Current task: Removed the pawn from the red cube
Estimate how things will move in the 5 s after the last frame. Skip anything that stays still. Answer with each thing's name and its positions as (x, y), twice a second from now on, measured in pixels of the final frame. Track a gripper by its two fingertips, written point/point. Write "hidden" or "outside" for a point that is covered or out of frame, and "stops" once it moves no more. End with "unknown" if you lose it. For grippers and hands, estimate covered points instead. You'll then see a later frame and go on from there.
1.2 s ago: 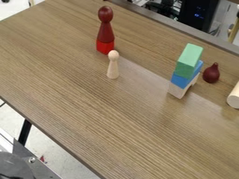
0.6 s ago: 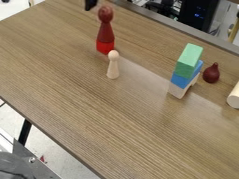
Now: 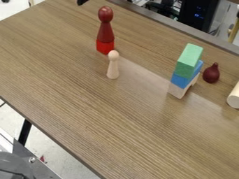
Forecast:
dark red wooden pawn: (106, 25) (105, 25) (105, 25) (105, 25) (103, 24) (100, 23) (96, 24) (96, 27) (98, 26) (113, 32) (136, 30)
red cube: (105, 44) (105, 44) (105, 44) (105, 44) (105, 44) (105, 44) (106, 45) (112, 49) stops
black robot gripper: (79, 4)/(69, 0) (103, 10)/(86, 0) (109, 11)/(87, 0) (113, 9)/(89, 0) (111, 13)/(90, 2) (107, 11)/(85, 2) (99, 14)/(84, 9) (98, 17)/(84, 13) (101, 19)/(86, 10) (116, 29)/(103, 16) (141, 28)/(130, 13)

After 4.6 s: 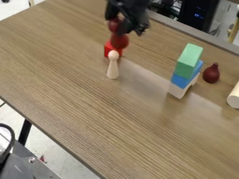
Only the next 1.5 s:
dark red wooden pawn: (118, 34) (141, 29) (157, 30) (161, 38)
black robot gripper: (120, 33)/(108, 18) (146, 27)/(135, 11) (162, 26)/(153, 11) (167, 34)/(160, 20)

